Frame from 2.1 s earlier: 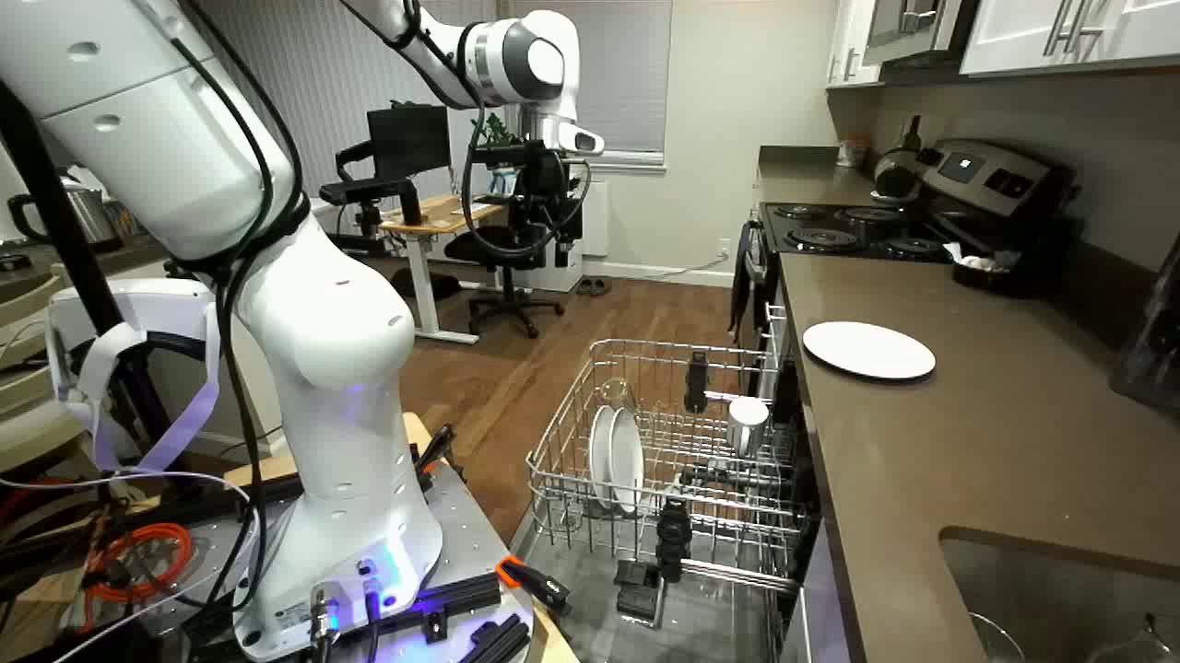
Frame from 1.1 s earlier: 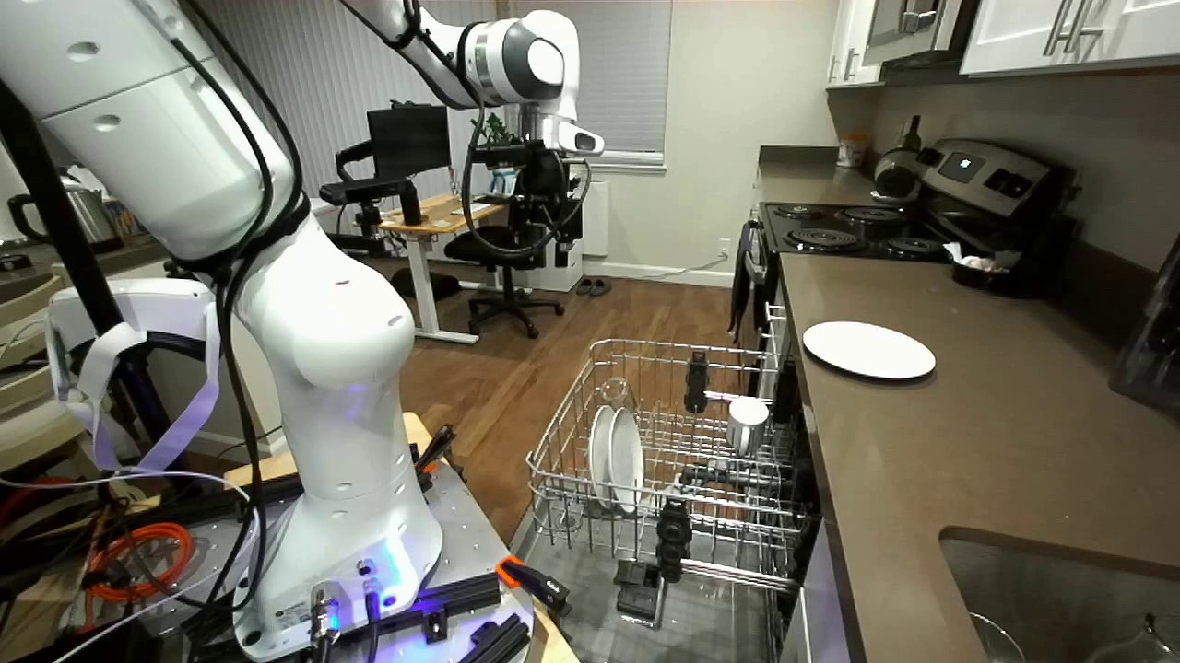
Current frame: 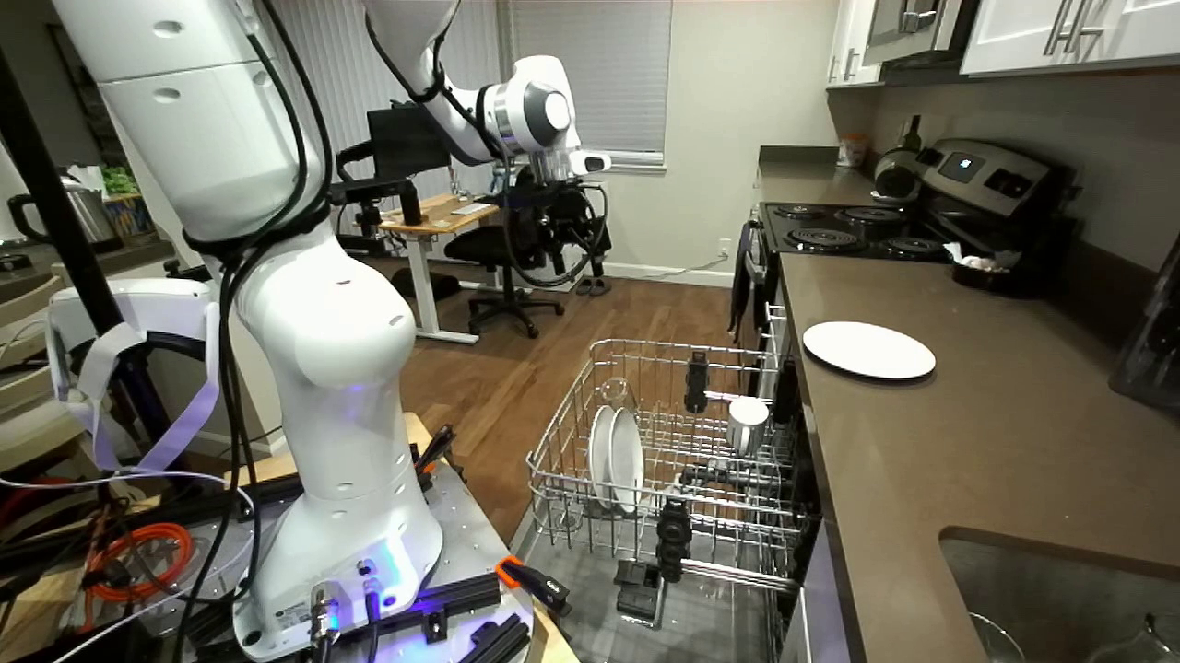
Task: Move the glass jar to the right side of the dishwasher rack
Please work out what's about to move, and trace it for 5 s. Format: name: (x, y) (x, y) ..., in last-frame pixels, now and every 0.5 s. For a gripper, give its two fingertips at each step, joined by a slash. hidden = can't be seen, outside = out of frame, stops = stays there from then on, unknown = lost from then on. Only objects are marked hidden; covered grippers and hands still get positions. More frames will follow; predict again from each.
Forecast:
gripper: (597, 276)/(563, 275) (608, 294)/(574, 287) (623, 323)/(590, 319) (623, 325)/(590, 322) (624, 323)/(592, 321) (618, 358)/(586, 353) (623, 382)/(592, 373) (630, 386)/(599, 376) (640, 391)/(608, 381) (640, 400)/(607, 390) (630, 409)/(600, 399)

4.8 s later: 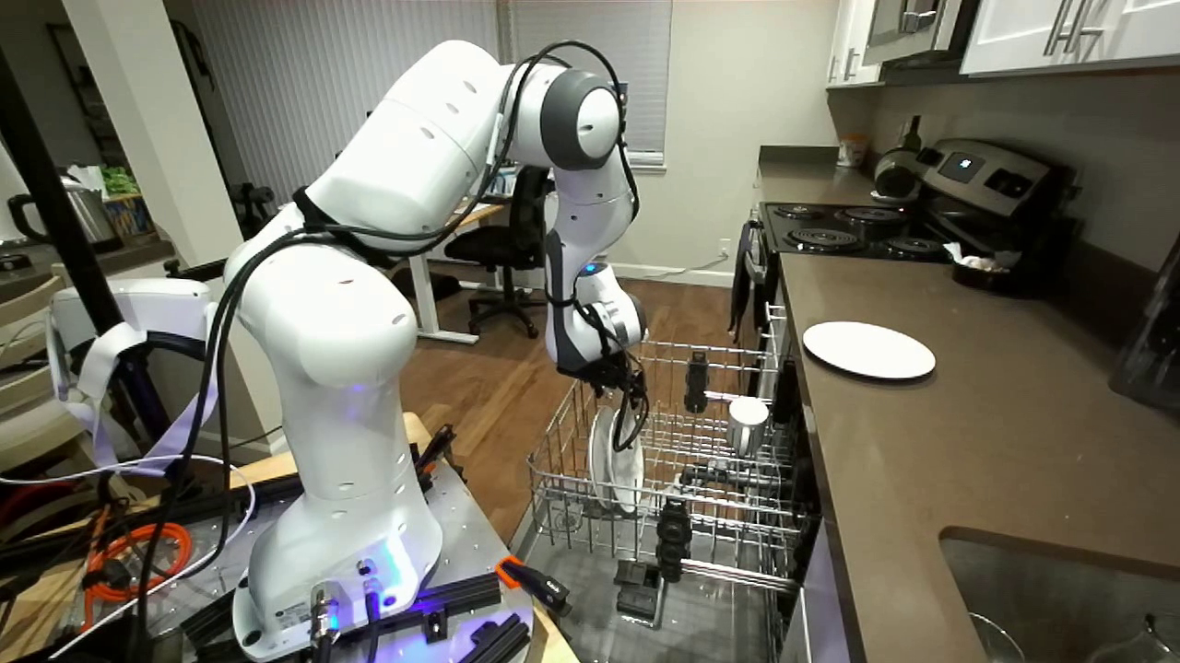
clear stemmed glass jar: (618, 402) (618, 402) (618, 402) (618, 402) (618, 398) (622, 372) (633, 360) (646, 352) (659, 347) (677, 369) (684, 383)
gripper: (633, 407)/(601, 397) (632, 406)/(601, 396) (635, 399)/(604, 389) (631, 407)/(603, 397) (631, 405)/(603, 396) (631, 384)/(602, 377) (637, 365)/(606, 358) (658, 333)/(625, 331) (676, 341)/(642, 340) (692, 366)/(658, 362) (698, 384)/(666, 375)

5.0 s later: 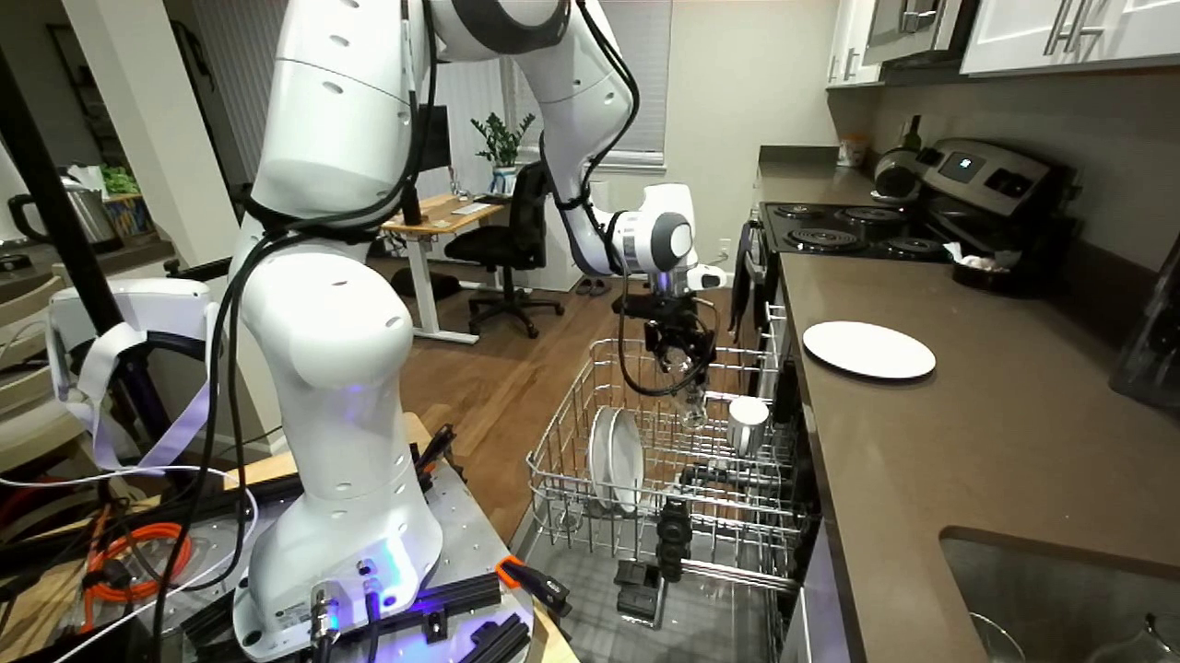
clear stemmed glass jar: (684, 383) (699, 398) (706, 409) (699, 423) (698, 431) (700, 438) (700, 443) (699, 445) (696, 455) (693, 466) (693, 466)
gripper: (698, 384)/(666, 375) (714, 398)/(683, 388) (720, 417)/(693, 401) (709, 431)/(685, 412) (708, 438)/(685, 419) (713, 444)/(689, 425) (714, 444)/(691, 425) (718, 445)/(691, 425) (716, 416)/(686, 399) (714, 372)/(677, 367) (694, 314)/(656, 314)

